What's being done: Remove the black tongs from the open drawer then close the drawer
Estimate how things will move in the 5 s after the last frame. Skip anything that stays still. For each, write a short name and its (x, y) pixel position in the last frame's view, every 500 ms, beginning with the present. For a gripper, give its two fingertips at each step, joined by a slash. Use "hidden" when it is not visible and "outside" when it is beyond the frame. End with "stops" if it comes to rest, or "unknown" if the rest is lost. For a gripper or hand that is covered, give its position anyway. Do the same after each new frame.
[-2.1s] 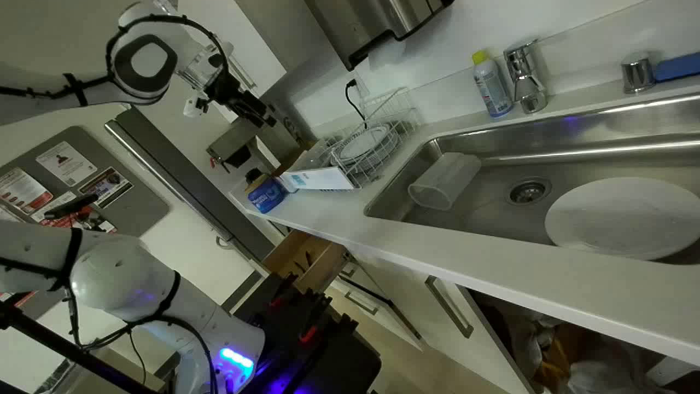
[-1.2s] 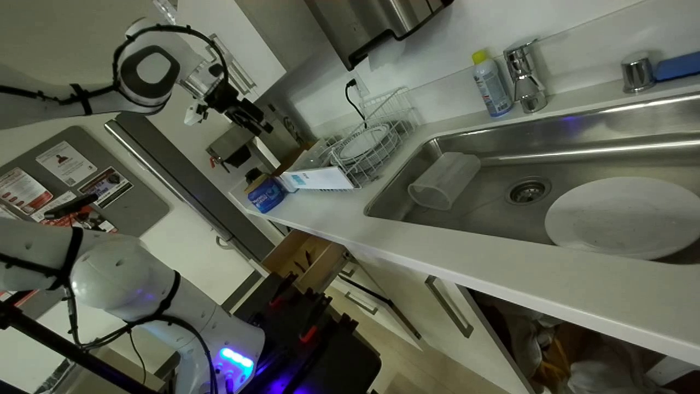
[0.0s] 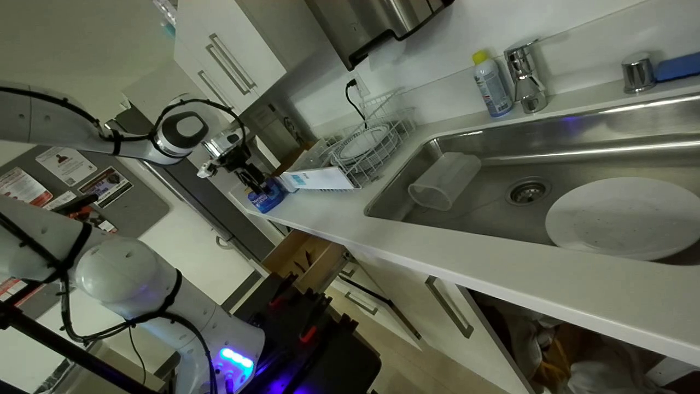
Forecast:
gripper: (269, 192)/(260, 193) (268, 200)/(257, 202) (279, 214)/(265, 215) (282, 229)/(267, 228) (282, 231)/(268, 231) (288, 242)/(274, 243) (297, 252)/(285, 254) (304, 255)/(292, 255) (311, 255)/(300, 255) (317, 256)/(305, 256) (317, 256)/(310, 256)

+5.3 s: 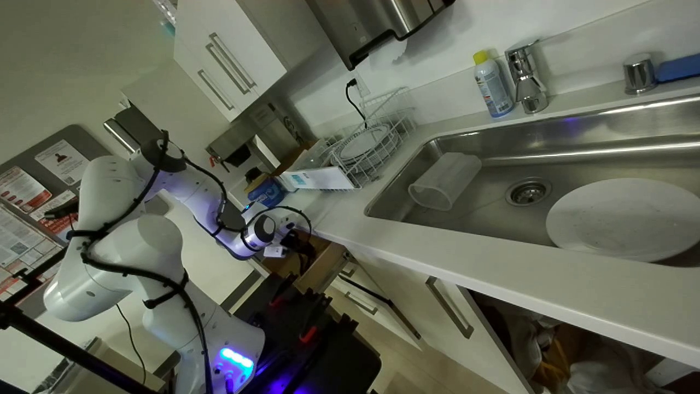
black tongs: (304, 264) (302, 263) (288, 258) (276, 245) (264, 232) (276, 213) (287, 198) (293, 203) (298, 208) (305, 210) (307, 211)
gripper: (315, 254)/(312, 254) (313, 254)/(311, 254) (297, 249)/(295, 250) (285, 231)/(284, 232) (275, 225)/(274, 226) (285, 208)/(284, 209) (296, 187)/(294, 189) (299, 192)/(297, 194) (302, 202)/(300, 203) (308, 201)/(305, 204) (307, 193)/(295, 203)

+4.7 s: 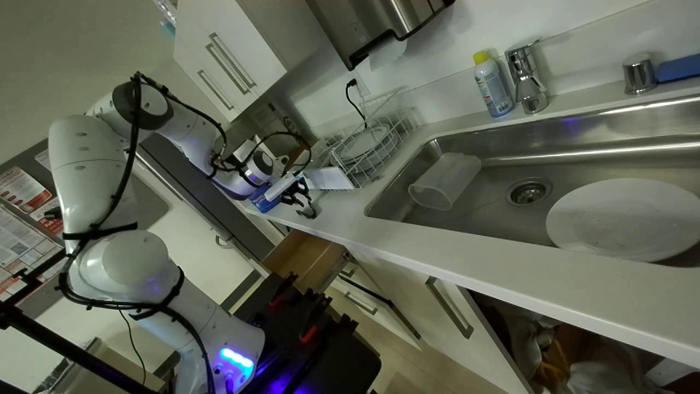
gripper: (310, 199)/(303, 204) (300, 191)/(286, 202) (271, 199)/(258, 210) (265, 210)/(251, 223) (256, 222)/(244, 237) (231, 260)/(219, 278) (234, 277)/(222, 297) (235, 281)/(224, 302) (234, 292)/(228, 313) (237, 288)/(236, 301) (239, 290)/(238, 299)

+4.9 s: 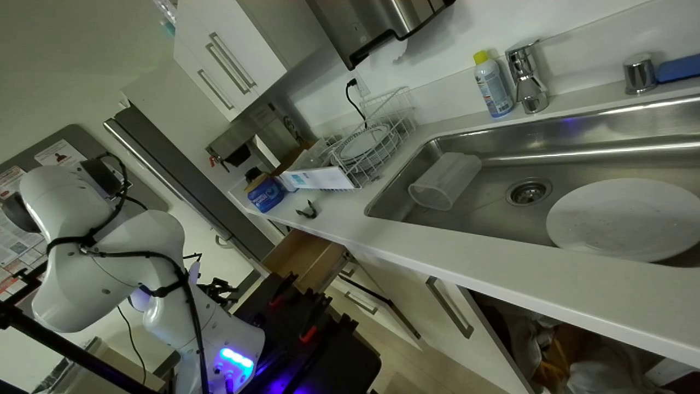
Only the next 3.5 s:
wooden drawer with white front: (302, 264) (303, 263) (304, 262) (307, 259) (315, 252) (325, 244) stops
gripper: (238, 290)/(237, 301) (246, 285)/(246, 285) (260, 277)/(260, 277) (270, 268)/(270, 268) (283, 256)/(283, 256) (300, 237)/(300, 237) (291, 236)/(291, 236) (251, 235)/(251, 236)

